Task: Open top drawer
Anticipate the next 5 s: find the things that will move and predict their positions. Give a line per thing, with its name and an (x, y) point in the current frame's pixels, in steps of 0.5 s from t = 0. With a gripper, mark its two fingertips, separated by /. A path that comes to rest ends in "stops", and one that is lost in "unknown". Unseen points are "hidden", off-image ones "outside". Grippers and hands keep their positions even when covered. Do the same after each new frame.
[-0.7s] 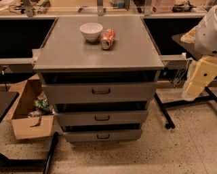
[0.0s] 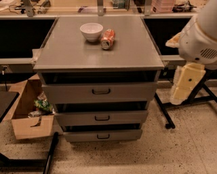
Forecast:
gray top drawer: (100, 88) (100, 88) (100, 88) (100, 88) (100, 88) (100, 88) (100, 88) (100, 88) (100, 90) (100, 91) (100, 93)
robot gripper with yellow fingers: (175, 102)/(166, 45) (158, 111)/(147, 62) (140, 119)/(127, 79) (140, 119)/(127, 79) (139, 119)/(129, 81) (139, 116)/(130, 81) (137, 113)/(130, 81) (137, 110)/(133, 83) (135, 102)/(134, 87) (134, 97)/(134, 90) (135, 100)/(134, 92)

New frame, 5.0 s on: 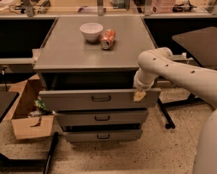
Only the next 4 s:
gray top drawer: (100, 93) (100, 93) (100, 93) (100, 92) (100, 92) (100, 96) (100, 99) (100, 105) (100, 106)
robot gripper with yellow fingers: (135, 100)/(134, 92) (135, 100)/(134, 92) (137, 104)/(134, 86) (139, 109)/(133, 81) (141, 112)/(132, 81) (139, 114)/(132, 90) (137, 116)/(132, 99) (138, 120)/(133, 104) (144, 133)/(129, 97)

